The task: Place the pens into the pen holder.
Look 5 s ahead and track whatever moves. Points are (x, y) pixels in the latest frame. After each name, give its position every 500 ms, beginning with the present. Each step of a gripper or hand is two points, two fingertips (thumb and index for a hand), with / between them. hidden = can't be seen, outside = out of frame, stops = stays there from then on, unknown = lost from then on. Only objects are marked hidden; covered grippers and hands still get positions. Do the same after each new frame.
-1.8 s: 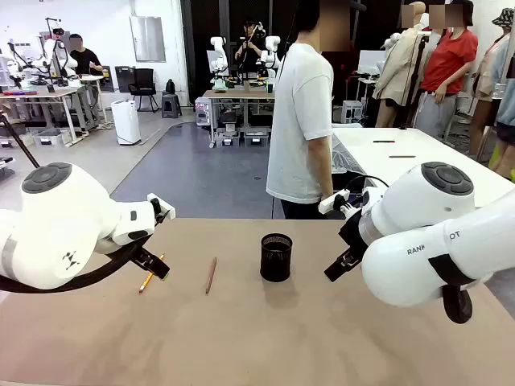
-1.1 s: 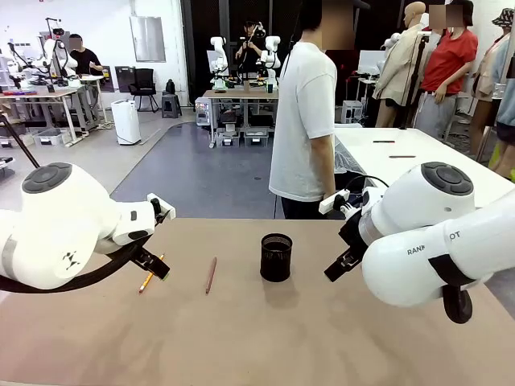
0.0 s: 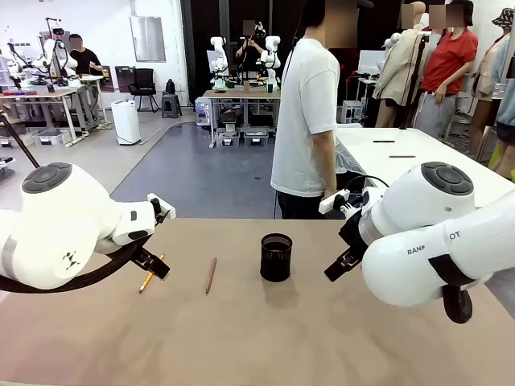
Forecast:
robot's left gripper: (164, 277)/(139, 260) (164, 277)/(139, 260) (173, 279)/(150, 259) (171, 267)/(150, 245) (173, 270)/(153, 248) (172, 276)/(158, 251) (164, 257)/(153, 230) (159, 225)/(146, 196) (161, 233)/(149, 204) (161, 233)/(149, 205) (146, 205)/(135, 186)
robot's right gripper: (353, 259)/(327, 278) (353, 259)/(327, 278) (369, 260)/(345, 283) (376, 263)/(352, 288) (377, 262)/(353, 287) (355, 262)/(332, 286) (357, 218)/(334, 234) (396, 181)/(377, 195) (402, 179)/(383, 194) (401, 180)/(383, 195) (405, 175)/(391, 185)

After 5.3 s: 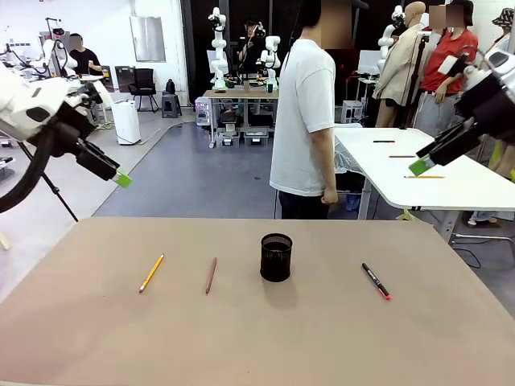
black marker with red cap: (384, 142) (384, 142) (384, 142) (384, 142) (376, 137) (352, 148) (359, 153) (366, 157) (365, 159) hidden hidden
hand on the left: (337, 199)/(333, 203) (336, 200)/(332, 204) (330, 203)/(325, 208) (318, 206)/(313, 211) (341, 184)/(338, 191) (354, 149)/(351, 155) (360, 154)/(357, 160) (369, 158)/(365, 165) (370, 160)/(368, 167) (365, 142)/(364, 150) (371, 148)/(370, 156)
hand on the right: outside outside (364, 133)/(370, 134) (374, 141)/(381, 142) (368, 138)/(373, 139) (345, 145)/(348, 150) (354, 146)/(356, 151) (389, 150)/(397, 154) (391, 150)/(398, 154) (359, 139)/(362, 145) (352, 135)/(356, 140)
robot's left gripper: (130, 185)/(119, 170) (110, 168)/(101, 151) (101, 162)/(92, 145) stops
robot's right gripper: (416, 161)/(408, 173) (432, 147)/(426, 158) (431, 145)/(425, 153) (435, 147)/(429, 155) (432, 168)/(423, 180) (417, 209)/(404, 225) (408, 213)/(388, 231) (410, 208)/(389, 226) (404, 211)/(384, 228) (377, 227)/(355, 242) (385, 258)/(359, 272)

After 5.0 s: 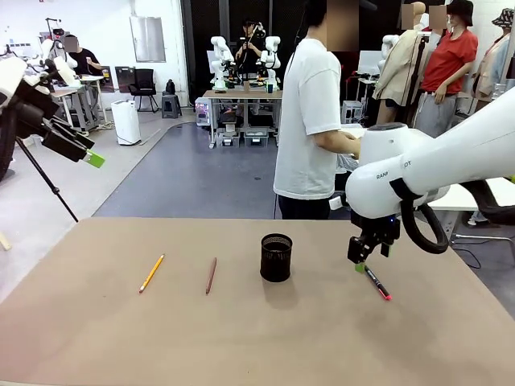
black marker with red cap: (377, 281) (377, 281) (377, 281) (377, 281) (377, 281) (377, 281) (376, 282) (379, 276) (385, 260) (398, 211) (428, 192)
black marker with red cap: hidden hidden (352, 134) (350, 127) (348, 128) (348, 131) (330, 140) (301, 150) (287, 154) (300, 167) (306, 170)
brown pencil: hidden hidden (349, 134) (346, 129) (345, 129) (345, 132) (327, 140) (297, 151) (282, 155) (274, 162) (270, 193)
yellow pencil: hidden hidden hidden (341, 138) (339, 137) (339, 137) (323, 142) (296, 153) (283, 158) (298, 168) (307, 168)
hand on the left: (371, 148)/(370, 156) (376, 145)/(375, 153) (381, 142)/(380, 150) (342, 139)/(337, 148) (337, 141)/(331, 151) (336, 141)/(330, 151) (323, 146)/(318, 156) (302, 152)/(298, 161) (285, 153)/(281, 162) (272, 156)/(273, 165) (268, 182)/(267, 191)
hand on the right: (352, 135)/(356, 140) (352, 131)/(356, 137) (352, 128)/(355, 133) (352, 125)/(353, 132) (349, 126)/(349, 133) (349, 129)/(349, 136) (330, 137)/(331, 145) (302, 147)/(300, 156) (287, 153)/(284, 162) (299, 164)/(291, 170) (306, 166)/(297, 173)
robot's right gripper: (385, 258)/(359, 272) (391, 264)/(364, 273) (382, 265)/(354, 273) (370, 265)/(342, 271) (379, 272)/(350, 277) (379, 273)/(354, 277) (371, 274)/(361, 276) (367, 275)/(364, 275) (374, 251)/(372, 250) (391, 200)/(390, 199) (425, 168)/(424, 168)

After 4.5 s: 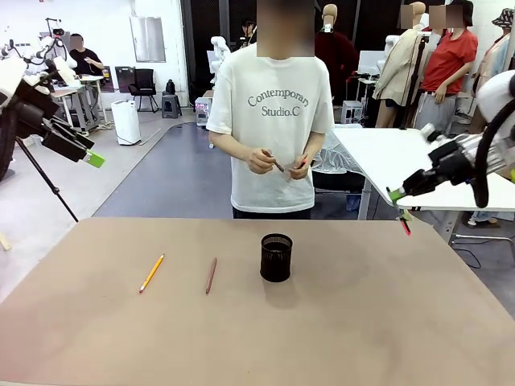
black marker with red cap: (398, 211) (428, 192) (457, 173) (462, 170) (458, 169) (432, 152) (420, 130) (425, 121) stops
black marker with red cap: (300, 167) (306, 170) (311, 172) (311, 177) (304, 175) (286, 173) (270, 186) (266, 234) (270, 250) (274, 257) (275, 259)
brown pencil: (274, 162) (270, 193) (266, 224) (272, 251) (276, 258) stops
yellow pencil: (298, 168) (307, 168) (315, 169) (314, 173) (307, 172) (301, 176) (307, 185) (306, 184) (298, 183) (284, 181) (266, 208)
hand on the left: (272, 156)/(273, 165) (268, 182)/(267, 191) (263, 209)/(261, 217) (271, 233)/(269, 242) (274, 174)/(266, 188) (278, 164)/(280, 171) (264, 174)/(266, 181) (264, 220)/(261, 229) (268, 218)/(260, 229) (280, 183)/(276, 190) (257, 193)/(254, 200)
hand on the right: (299, 164)/(291, 170) (306, 166)/(297, 173) (312, 168)/(303, 176) (312, 173)/(303, 182) (305, 171)/(295, 178) (299, 176)/(291, 181) (308, 183)/(302, 189) (307, 180)/(300, 186) (298, 180)/(292, 188) (288, 178)/(282, 185) (310, 191)/(314, 203)
robot's right gripper: (391, 200)/(390, 199) (425, 168)/(424, 168) (461, 154)/(460, 154) (461, 156)/(460, 155) (457, 155)/(456, 154) (426, 138)/(426, 137) (418, 113)/(418, 112) (425, 104)/(425, 103) stops

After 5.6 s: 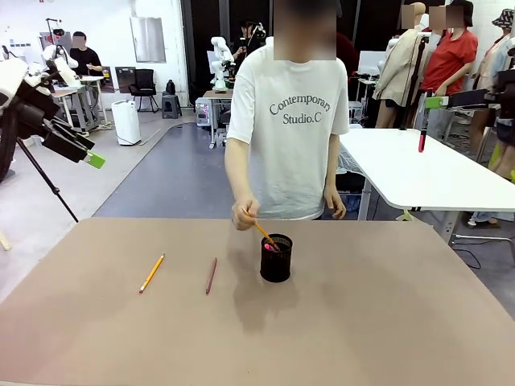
black marker with red cap: (425, 121) (425, 121) (425, 121) (425, 122) (424, 123) (409, 124) (367, 141) (337, 176) (324, 196) (322, 202) (310, 213)
yellow pencil: (261, 229) (268, 249) stops
hand on the left: (254, 213)/(253, 222) (258, 206)/(247, 217) (268, 200)/(266, 207) outside outside outside outside outside outside outside outside
hand on the right: (330, 206)/(334, 216) (339, 209)/(342, 218) (345, 211)/(350, 219) outside outside outside outside outside (329, 196)/(331, 203) (331, 196)/(333, 203) outside
robot's right gripper: (425, 105)/(425, 104) (425, 105)/(425, 104) (425, 105)/(425, 104) (425, 105)/(425, 104) (425, 105)/(425, 104) (413, 108)/(413, 107) (365, 124)/(366, 124) (330, 163)/(332, 164) (322, 182)/(323, 184) (321, 183)/(323, 185) (309, 202)/(310, 203)

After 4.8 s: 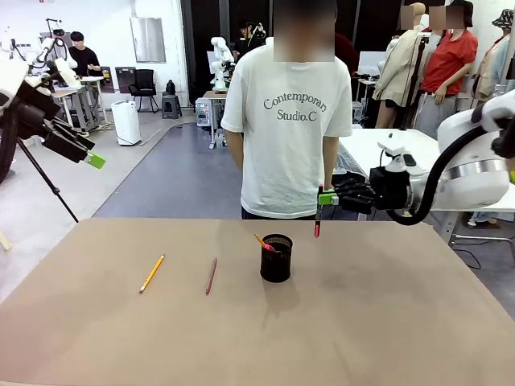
black marker with red cap: (319, 211) (299, 213) (287, 215) (281, 222) (274, 256) stops
robot's right gripper: (317, 196)/(318, 198) (295, 200)/(296, 202) (282, 202)/(282, 204) (277, 205)/(277, 207) (276, 203)/(280, 210) (279, 199)/(287, 214) (281, 198)/(290, 214) (287, 196)/(298, 210) (316, 174)/(329, 185) (360, 155)/(370, 170) (390, 166)/(395, 180)

